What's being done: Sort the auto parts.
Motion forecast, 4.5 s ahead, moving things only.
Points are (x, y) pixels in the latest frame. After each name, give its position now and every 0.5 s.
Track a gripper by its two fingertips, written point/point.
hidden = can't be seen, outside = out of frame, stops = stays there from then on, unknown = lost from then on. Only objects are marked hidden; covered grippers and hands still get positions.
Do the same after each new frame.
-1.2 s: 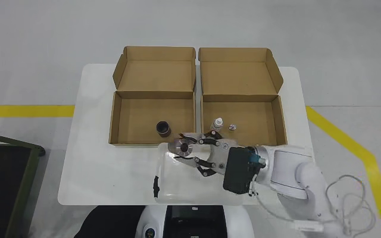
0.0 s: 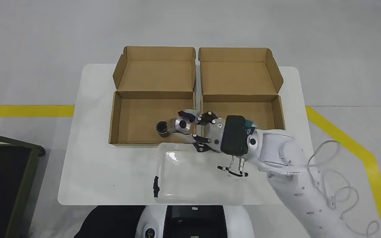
robot's right gripper: (174, 132)/(178, 116) (172, 137)/(176, 126) (174, 131)/(177, 121) (173, 128)/(177, 118) (173, 129)/(176, 120) (174, 133)/(179, 118) (170, 131)/(175, 113) (178, 137)/(191, 103) (216, 137)/(243, 102) (249, 142)/(285, 114)

